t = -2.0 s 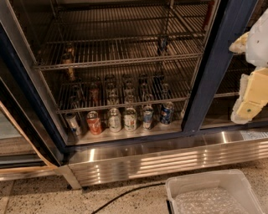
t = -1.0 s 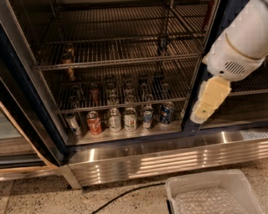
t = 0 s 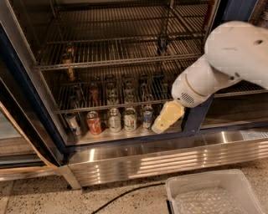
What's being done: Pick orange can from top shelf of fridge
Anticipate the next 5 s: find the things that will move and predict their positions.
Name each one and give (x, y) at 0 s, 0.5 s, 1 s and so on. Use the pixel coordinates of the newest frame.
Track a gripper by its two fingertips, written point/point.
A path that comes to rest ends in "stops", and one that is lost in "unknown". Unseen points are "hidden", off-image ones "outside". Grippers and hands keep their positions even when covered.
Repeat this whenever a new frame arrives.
robot gripper: (156, 131)/(174, 83) (149, 130)/(167, 84) (141, 129)/(161, 85) (135, 127)/(153, 84) (131, 124)/(147, 82) (129, 123)/(144, 81) (126, 122)/(141, 80) (119, 112)/(135, 72) (112, 103)/(130, 64) (106, 97)/(124, 60) (101, 93)/(119, 56)

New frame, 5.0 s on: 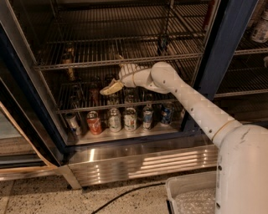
robot gripper: (101, 93)/(119, 56) (103, 95)/(121, 59) (105, 97)/(124, 61) (99, 93)/(119, 58) (93, 89)/(111, 55) (85, 86)/(101, 53) (75, 84)/(88, 51) (70, 87)/(82, 53) (69, 91)/(82, 57) (69, 94)/(82, 59) (70, 94)/(83, 60)

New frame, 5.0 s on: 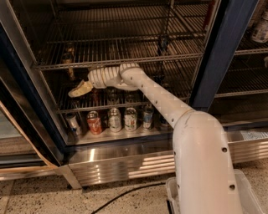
robot gripper: (70, 94)/(83, 60) (71, 92)/(89, 59) (71, 90)/(94, 60) (69, 88)/(95, 60) (69, 86)/(97, 59) (68, 83)/(94, 55) (64, 80)/(90, 52) (58, 73)/(82, 48) (59, 74)/(82, 48) (56, 76)/(78, 50) (56, 78)/(76, 52)

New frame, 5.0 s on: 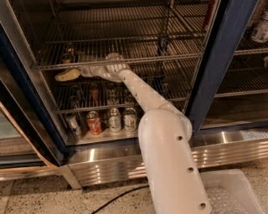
robot gripper: (56, 78)/(76, 52) (56, 78)/(76, 52) (57, 78)/(75, 53) (57, 78)/(74, 53) (58, 77)/(73, 54) (58, 76)/(72, 55) (58, 76)/(72, 55) (60, 72)/(70, 58) (61, 69)/(69, 59) (62, 69)/(70, 59) (63, 69)/(72, 60)

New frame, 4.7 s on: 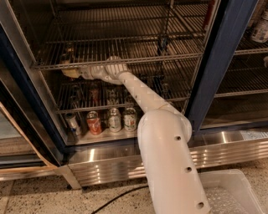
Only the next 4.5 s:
orange can: (69, 67) (71, 69) (75, 70) (78, 73) (81, 75) (84, 78) (89, 80) (97, 84) (107, 88) (111, 91)
robot gripper: (62, 69)/(70, 59) (64, 69)/(73, 61) (68, 71)/(77, 62) (71, 73)/(81, 64) (73, 76)/(84, 66) (76, 79)/(87, 68) (80, 83)/(93, 70) (88, 87)/(101, 74) (98, 92)/(111, 79) (101, 95)/(114, 81)

